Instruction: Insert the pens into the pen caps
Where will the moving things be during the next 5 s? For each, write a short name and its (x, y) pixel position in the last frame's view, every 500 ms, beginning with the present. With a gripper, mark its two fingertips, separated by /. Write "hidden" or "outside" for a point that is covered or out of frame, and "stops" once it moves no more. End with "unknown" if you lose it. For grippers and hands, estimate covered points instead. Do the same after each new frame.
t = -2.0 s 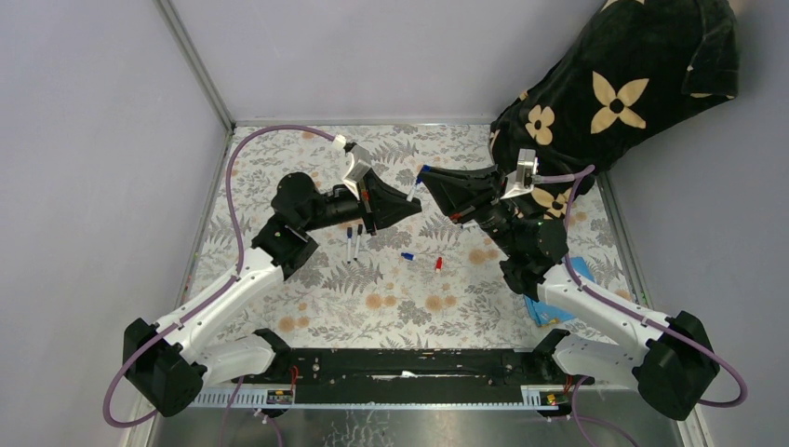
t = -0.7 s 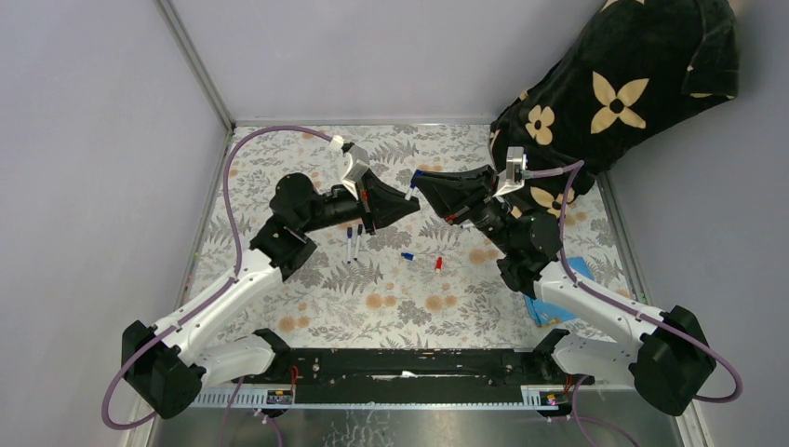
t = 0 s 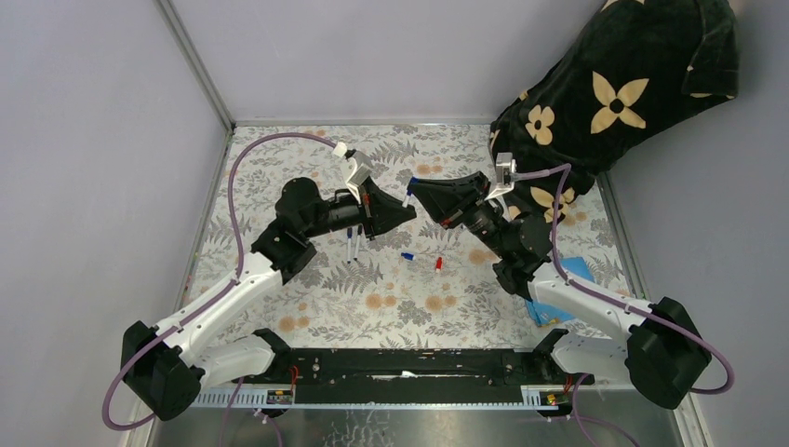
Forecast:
white pen: (407, 199) (407, 212) (407, 222) (407, 228) hidden hidden hidden (370, 243) stops
blue pen cap: (411, 185) (411, 199) (412, 210) (411, 215) (398, 211) (386, 207) (376, 204) hidden hidden hidden hidden
robot's left gripper: (417, 209)/(418, 211) (415, 222)/(416, 223) (415, 233)/(415, 234) (414, 237)/(414, 239) (411, 202)/(412, 203) (391, 188)/(392, 189) (375, 234)/(376, 234) (371, 243)/(372, 243) (366, 246)/(372, 246) (367, 222)/(378, 223) (363, 178)/(382, 180)
robot's right gripper: (409, 185)/(410, 183) (408, 202)/(409, 199) (406, 215)/(408, 213) (408, 218)/(410, 216) (395, 227)/(408, 213) (418, 244)/(436, 235) (424, 256)/(445, 249) (424, 260)/(444, 252) (423, 262)/(444, 255) (417, 255)/(440, 249) (438, 222)/(459, 227)

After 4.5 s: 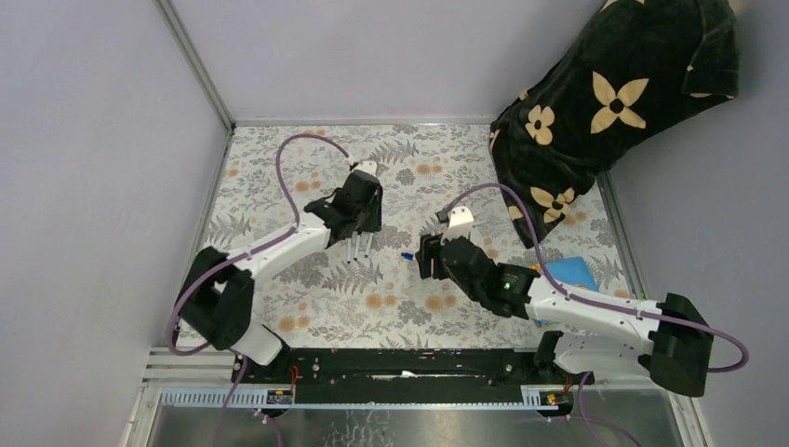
white pen: hidden hidden hidden (469, 222) (469, 222) (472, 226) (474, 232) (465, 231) (445, 220) (423, 213) (412, 203)
robot's left gripper: (368, 219)/(379, 220) (362, 178)/(382, 181) (358, 187)/(377, 190) (358, 187)/(377, 191) (358, 187)/(377, 191) (358, 187)/(377, 191) (362, 189)/(380, 193) (368, 192)/(385, 197) (375, 189)/(392, 196) (381, 191)/(396, 199) (389, 194)/(403, 203)
robot's right gripper: (417, 253)/(440, 247) (439, 220)/(460, 226) (468, 215)/(483, 226) (477, 215)/(488, 225) (476, 222)/(486, 230) (481, 226)/(483, 227) (490, 241)/(491, 242) (468, 223)/(469, 224) (446, 211)/(447, 211) (419, 206)/(421, 206) (412, 197)/(413, 197)

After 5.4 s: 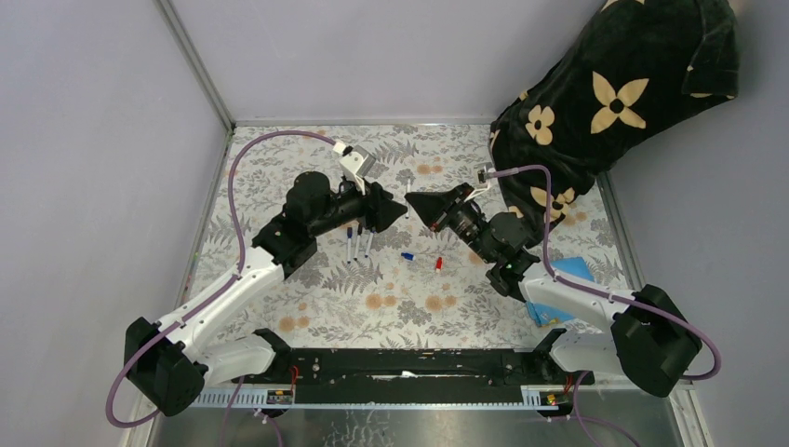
white pen: (408, 199) (402, 200) (397, 201) (391, 199) (368, 186) (360, 182) stops
robot's left gripper: (395, 197)/(409, 208) (397, 198)/(409, 208) (402, 204)/(405, 206) (392, 199)/(394, 199) (362, 180)/(363, 180) stops
robot's right gripper: (408, 193)/(409, 193) (403, 191)/(404, 190) (396, 195)/(397, 194) (398, 205)/(403, 202) (408, 226)/(424, 223) (393, 266)/(412, 268) (391, 265)/(412, 267) (393, 254)/(415, 257) (396, 245)/(413, 247) (403, 250)/(417, 249) (402, 250)/(411, 248)

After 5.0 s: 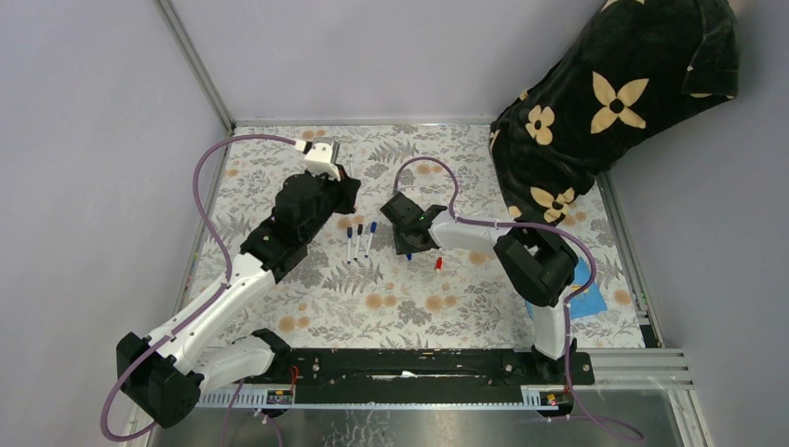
white pen: (360, 182) (360, 182) (360, 182) (361, 180) (368, 179) (390, 194) (401, 202) (404, 202) stops
blue pen cap: (409, 256) (409, 256) (408, 256) hidden hidden (428, 184) (425, 184) (420, 185) stops
robot's left gripper: (357, 180)/(358, 180) (357, 180)/(358, 180) (357, 180)/(358, 180) (361, 181)/(362, 181) (375, 184)/(376, 185) (397, 198)/(397, 198) (411, 215)/(411, 216) stops
robot's right gripper: (402, 249)/(411, 248) (403, 251)/(411, 249) (406, 252)/(410, 251) (407, 249)/(411, 249) (419, 220)/(423, 219) (437, 181)/(440, 180) (419, 175)/(421, 173) stops

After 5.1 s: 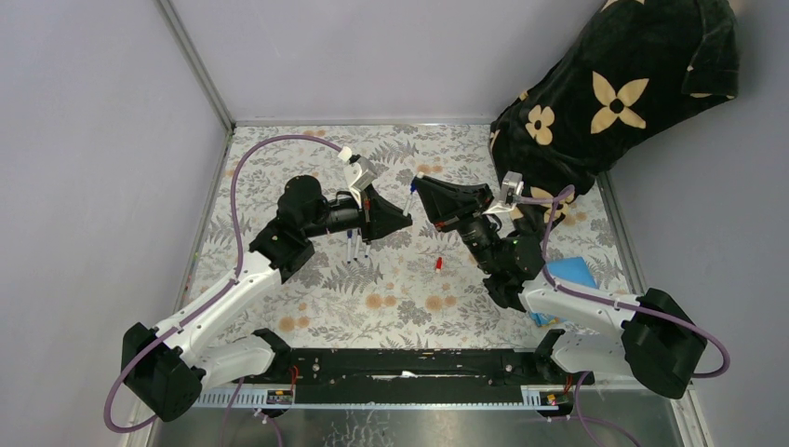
white pen: (408, 204) (408, 204) (407, 204) (408, 206) (407, 212) (405, 216) (406, 218) (408, 221) (407, 213) (399, 182) (406, 197)
blue pen cap: (414, 185) (414, 185) (412, 188) (412, 191) (411, 197) (409, 203) (411, 206) (413, 209) (411, 200) (401, 165) hidden
robot's left gripper: (413, 219)/(414, 220) (413, 218)/(414, 220) (413, 218)/(413, 219) (413, 217)/(413, 218) (411, 221)/(412, 222) (407, 224)/(408, 225) (410, 226)/(411, 227) (410, 233)/(411, 233) (409, 215)/(410, 216) (405, 193)/(406, 194) (412, 204)/(413, 205)
robot's right gripper: (416, 178)/(419, 175) (417, 178)/(419, 175) (415, 180)/(417, 178) (413, 186)/(415, 183) (410, 192)/(413, 190) (409, 199)/(411, 197) (411, 206)/(413, 203) (409, 213)/(411, 210) (412, 220)/(418, 215) (413, 192)/(434, 176) (393, 168)/(417, 156)

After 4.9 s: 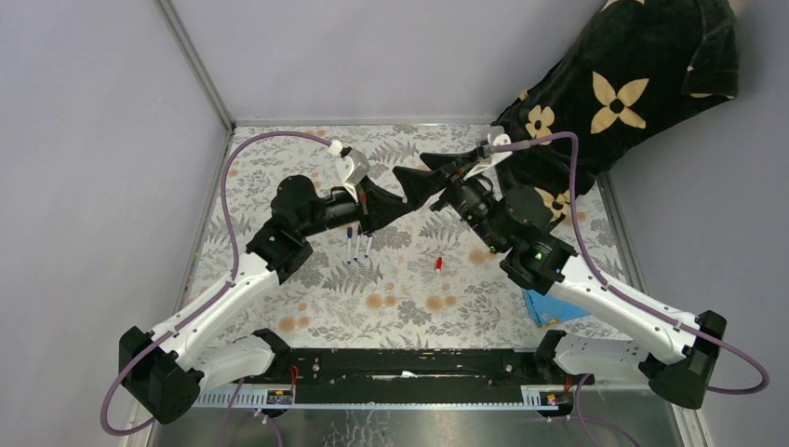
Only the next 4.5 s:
white pen: (406, 198) (406, 196) (406, 204) (403, 218) (408, 214) (407, 190) hidden hidden hidden (380, 245)
blue pen cap: hidden hidden hidden hidden hidden (411, 175) (397, 198) hidden hidden hidden
robot's left gripper: (412, 203)/(413, 205) (412, 204)/(413, 206) (414, 208)/(415, 209) (409, 227)/(409, 228) (413, 224)/(414, 225) (413, 200)/(414, 202) (394, 213)/(396, 213) (380, 246)/(381, 247) stops
robot's right gripper: (396, 166)/(421, 153) (400, 169)/(405, 166) (402, 177)/(404, 175) (399, 200)/(401, 199) (402, 192)/(409, 190) (417, 192)/(433, 183) (433, 236)/(453, 228) (424, 258)/(450, 250) (427, 269)/(453, 260) (433, 267)/(459, 260)

